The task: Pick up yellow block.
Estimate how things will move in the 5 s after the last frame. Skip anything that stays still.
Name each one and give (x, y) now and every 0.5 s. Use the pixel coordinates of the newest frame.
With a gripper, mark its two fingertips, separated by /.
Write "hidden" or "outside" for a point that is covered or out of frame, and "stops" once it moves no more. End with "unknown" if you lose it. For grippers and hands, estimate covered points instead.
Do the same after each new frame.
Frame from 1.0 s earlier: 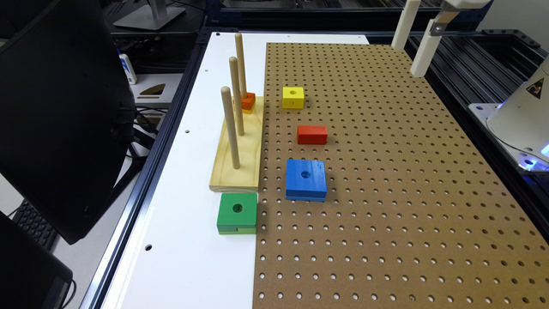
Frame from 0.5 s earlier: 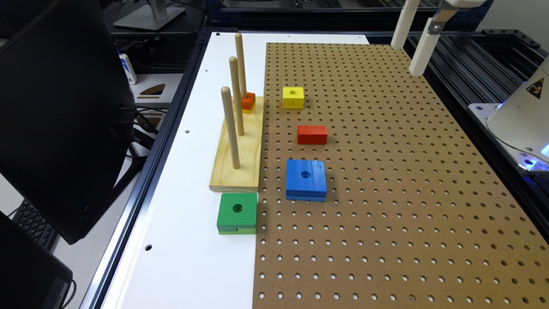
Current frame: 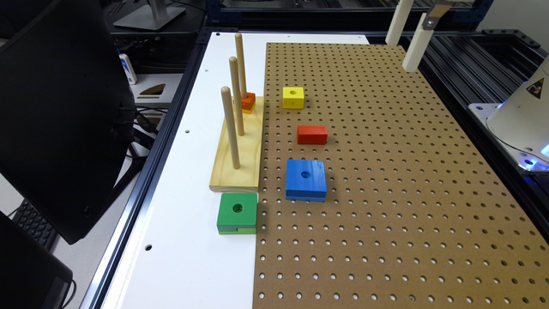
white two-finger gripper: (409, 70)/(391, 44) (385, 64)/(371, 39) (369, 61)/(358, 38) (357, 57)/(347, 35) (345, 53)/(336, 31) (334, 47)/(327, 27) (326, 43)/(321, 24) (321, 40)/(316, 21) (315, 34)/(311, 16) (303, 62)/(300, 41) (302, 73)/(299, 52)

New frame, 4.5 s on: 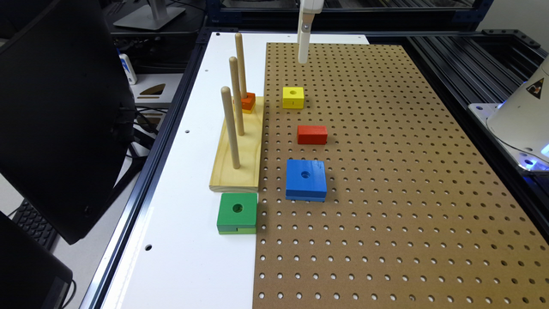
white two-finger gripper: (303, 62)/(300, 41) (302, 73)/(299, 52) (301, 84)/(298, 63) (300, 97)/(297, 76) (299, 102)/(295, 82) (298, 103)/(295, 82) (297, 106)/(294, 85) (294, 110)/(292, 89) (292, 114)/(290, 93) stops

